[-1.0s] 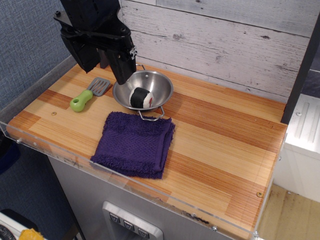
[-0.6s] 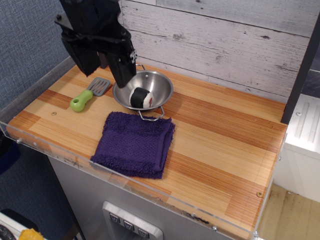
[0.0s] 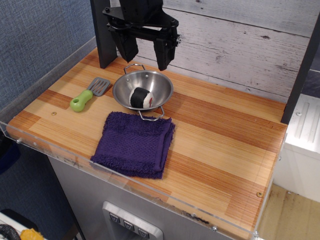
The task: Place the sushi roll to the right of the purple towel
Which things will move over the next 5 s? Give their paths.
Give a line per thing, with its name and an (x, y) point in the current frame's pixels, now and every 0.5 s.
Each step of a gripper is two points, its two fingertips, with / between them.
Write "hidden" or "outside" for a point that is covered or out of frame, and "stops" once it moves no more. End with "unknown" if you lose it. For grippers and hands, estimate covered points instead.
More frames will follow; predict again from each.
sushi roll: (141, 98) (141, 98) (141, 98) (141, 98) (141, 98) (143, 96) (145, 94) (162, 69) (181, 64) (201, 104) (208, 150)
black robot gripper: (129, 61)/(162, 70) (137, 67)/(169, 76) (129, 79)/(159, 88) (129, 86)/(158, 96) (130, 94)/(158, 103) (134, 94)/(156, 102) (136, 91)/(158, 99) (154, 65)/(175, 76) (174, 58)/(195, 71) (194, 98)/(216, 114) (202, 143)/(223, 162)

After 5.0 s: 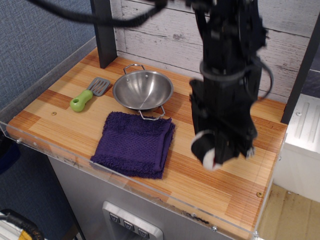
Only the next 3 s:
sushi roll: (208, 150) (210, 170) (213, 190) (211, 193) (204, 194) (207, 194) (207, 194)
black robot gripper: (202, 143)/(223, 162) (205, 163)/(224, 182) (207, 184)/(225, 203) (206, 185)/(225, 210) (196, 187)/(217, 215) (203, 169)/(227, 202) (213, 124)/(244, 154)

